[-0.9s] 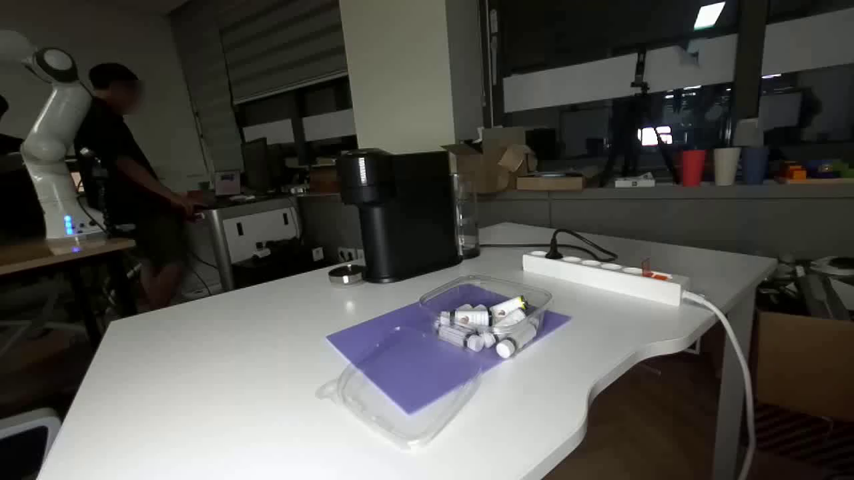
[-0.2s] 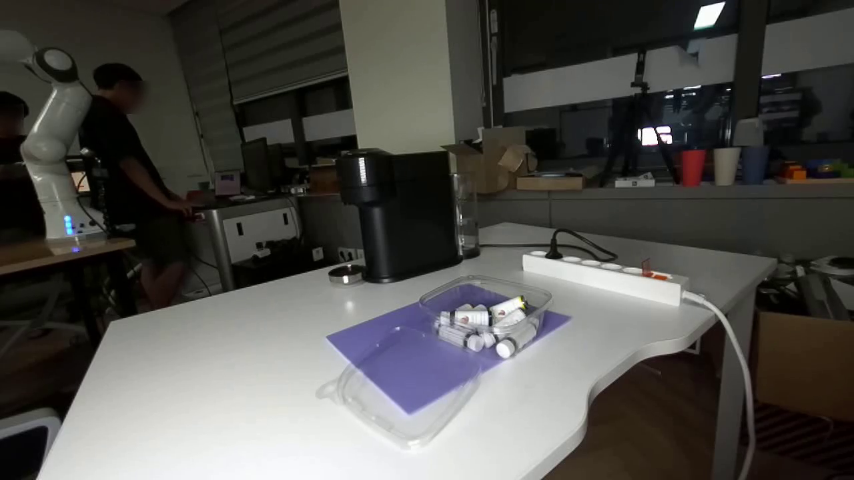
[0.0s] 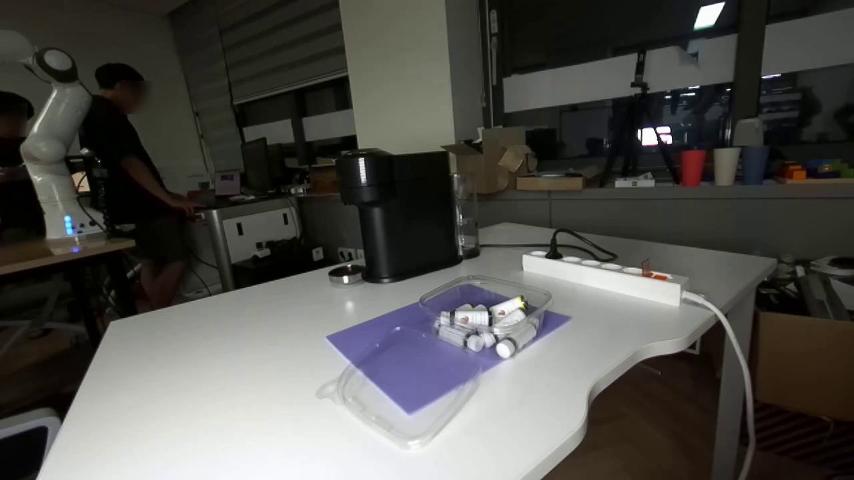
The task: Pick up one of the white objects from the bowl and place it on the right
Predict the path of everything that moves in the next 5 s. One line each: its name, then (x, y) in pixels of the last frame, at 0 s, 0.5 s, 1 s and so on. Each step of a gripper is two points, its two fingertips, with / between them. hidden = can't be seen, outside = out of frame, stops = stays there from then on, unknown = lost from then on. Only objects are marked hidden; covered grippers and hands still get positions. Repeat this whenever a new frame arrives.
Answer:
white glue stick tube: (468, 317) (468, 317) (468, 317) (468, 317) (468, 317) (468, 317) (468, 317) (467, 315) (462, 307) (457, 299) (462, 267)
black robot gripper: outside (644, 86)/(628, 91) (554, 193)/(530, 173) (552, 199)/(527, 176) (550, 207)/(524, 183) (527, 250)/(506, 225) (504, 293)/(488, 267) (485, 319)/(475, 295) (476, 313)/(471, 295) (467, 307)/(467, 296) (468, 277)/(472, 269)

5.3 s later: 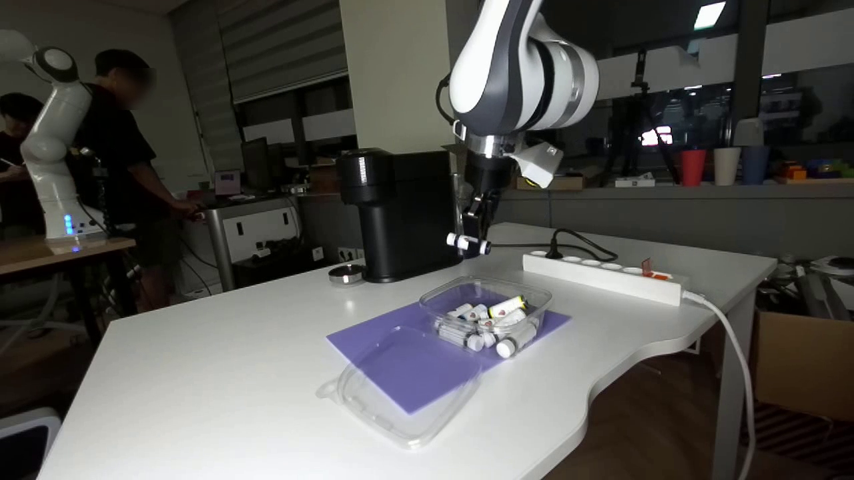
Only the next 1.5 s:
white glue stick tube: (468, 244) (476, 259) (484, 275) (490, 285)
black robot gripper: (471, 255)/(476, 248) (482, 268)/(480, 262) (492, 281)/(483, 275) (499, 289)/(486, 284)

